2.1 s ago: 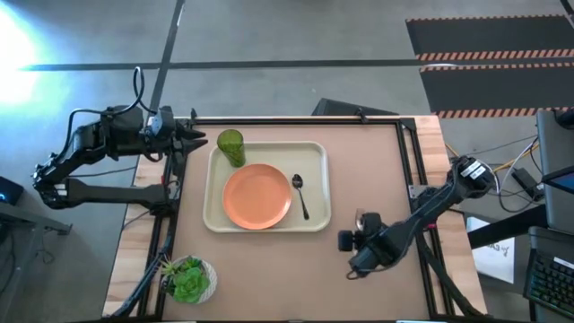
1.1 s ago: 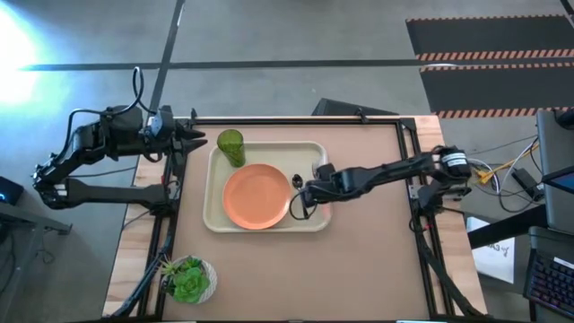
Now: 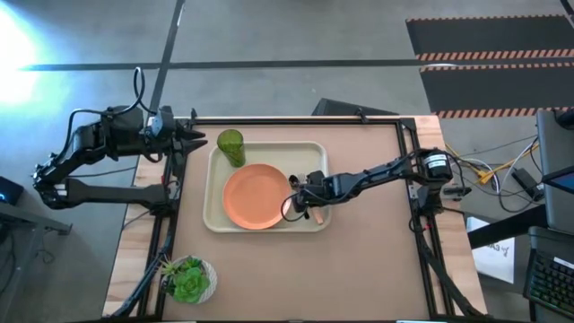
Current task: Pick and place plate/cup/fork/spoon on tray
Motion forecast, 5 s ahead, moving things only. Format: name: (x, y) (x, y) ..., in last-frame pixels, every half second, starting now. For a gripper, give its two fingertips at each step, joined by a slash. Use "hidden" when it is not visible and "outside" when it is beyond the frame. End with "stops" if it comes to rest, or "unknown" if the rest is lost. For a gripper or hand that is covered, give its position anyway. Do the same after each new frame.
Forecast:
robot's right gripper: (309, 198)/(310, 197) (312, 193)/(313, 193) (315, 188)/(315, 188) (314, 194)/(315, 194) (313, 194)/(315, 194) (310, 192)/(312, 192) (314, 190)/(316, 190) (313, 192)/(315, 192) (312, 192)/(315, 192) (310, 192)/(316, 192) (299, 187)/(305, 186)

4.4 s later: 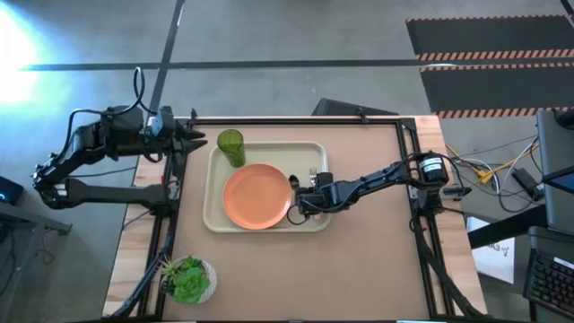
robot's right gripper: (311, 192)/(316, 192) (302, 188)/(309, 188) (299, 196)/(302, 195) (297, 200)/(304, 198) (294, 200)/(301, 198) (295, 202)/(301, 200) (298, 205)/(305, 203) (299, 205)/(305, 203) (300, 203)/(301, 203) (299, 203)/(299, 203) (295, 202)/(295, 202)

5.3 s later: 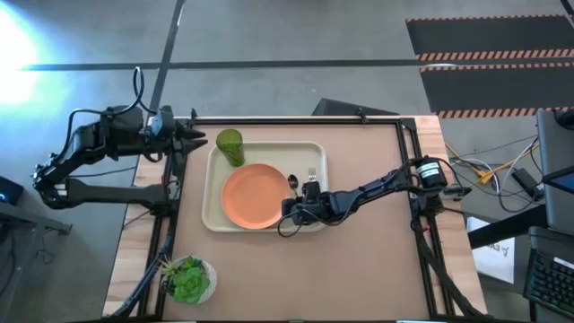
robot's left gripper: (205, 135)/(207, 140) (205, 135)/(207, 140) (206, 136)/(207, 140) (241, 154)/(241, 154) (278, 179)/(278, 179) (294, 188)/(294, 188) (296, 184)/(296, 184) (294, 178)/(294, 178) (290, 173)/(290, 173) (283, 170)/(283, 170) (285, 173)/(285, 173)
robot's right gripper: (294, 200)/(294, 200) (294, 200)/(294, 200) (284, 180)/(284, 180) (306, 145)/(306, 145) (314, 153)/(314, 153) (328, 144)/(328, 144) (333, 146)/(333, 146) stops

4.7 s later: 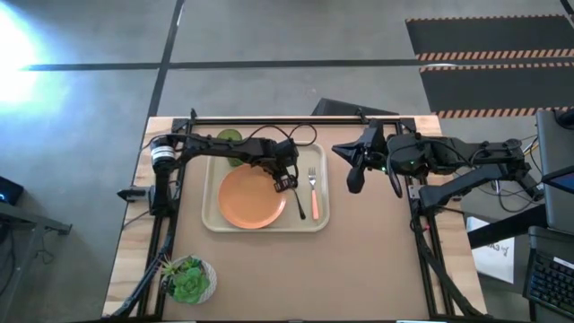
robot's left gripper: (284, 171)/(284, 171) (288, 176)/(288, 176) (300, 174)/(300, 174) (299, 173)/(299, 173) (272, 145)/(272, 145) (226, 141)/(226, 141) (217, 137)/(217, 137) stops
robot's right gripper: (334, 148)/(334, 148) (334, 148)/(334, 147) (335, 148)/(335, 148) (336, 151)/(336, 151) (316, 171)/(316, 171) (282, 196)/(282, 196) (279, 207)/(280, 202) (281, 214)/(280, 207) stops

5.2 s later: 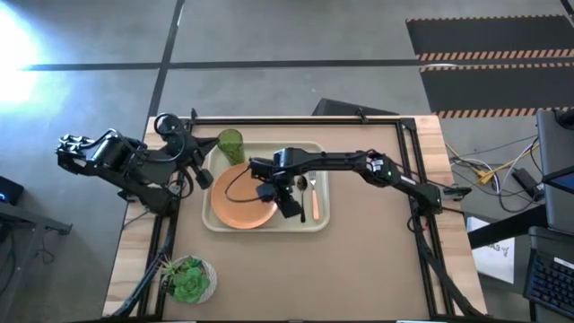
robot's left gripper: (217, 139)/(217, 139) (217, 139)/(217, 139) (217, 139)/(217, 139) (217, 139)/(217, 139) (216, 139)/(216, 139) (214, 146)/(214, 147) (204, 163)/(204, 163) (186, 163)/(186, 163) (195, 161)/(195, 161) (191, 152)/(191, 152) (200, 147)/(200, 147)
robot's right gripper: (279, 207)/(276, 202) (280, 206)/(277, 200) (283, 208)/(281, 203) (284, 208)/(282, 203) (275, 199)/(273, 194) (285, 152)/(285, 152) (310, 136)/(310, 136) (307, 144)/(307, 144) (310, 144)/(310, 144) (326, 178)/(326, 178) (326, 207)/(326, 207)

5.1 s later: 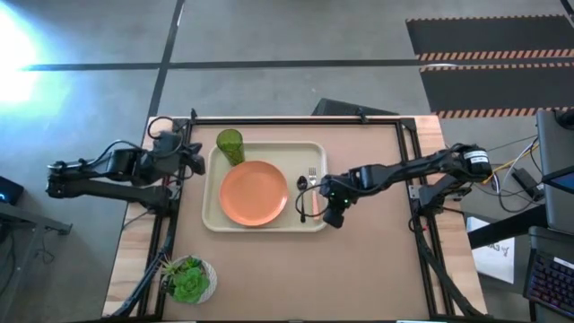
fork with peach handle: (314, 193) (314, 193) (316, 194) (325, 200) (333, 203) (341, 205) (344, 210) stops
black spoon: (302, 199) (302, 199) (304, 200) (315, 205) (323, 209) (332, 212) (334, 216) stops
orange plate: (253, 193) (253, 193) (255, 194) (265, 200) (273, 204) (281, 208) stops
green cup: (231, 148) (231, 148) (233, 149) (243, 153) (250, 158) (257, 162) (260, 164) stops
beige tray: (265, 187) (265, 187) (267, 188) (277, 193) (285, 196) (292, 200) (295, 204) stops
robot's left gripper: (203, 146)/(203, 146) (200, 144)/(200, 144) (199, 144)/(199, 144) (200, 144)/(200, 144) (200, 145)/(200, 145) (200, 145)/(200, 145) (200, 145)/(200, 145) (204, 152)/(204, 152) (207, 162)/(207, 162) stops
robot's right gripper: (327, 208)/(327, 208) (320, 210)/(320, 210) (320, 220)/(320, 220) (332, 228)/(332, 228) (339, 233)/(339, 233) (349, 235)/(349, 235) (351, 242)/(351, 242) (342, 237)/(342, 237) (312, 201)/(312, 201) (322, 195)/(322, 195) (337, 201)/(337, 201)

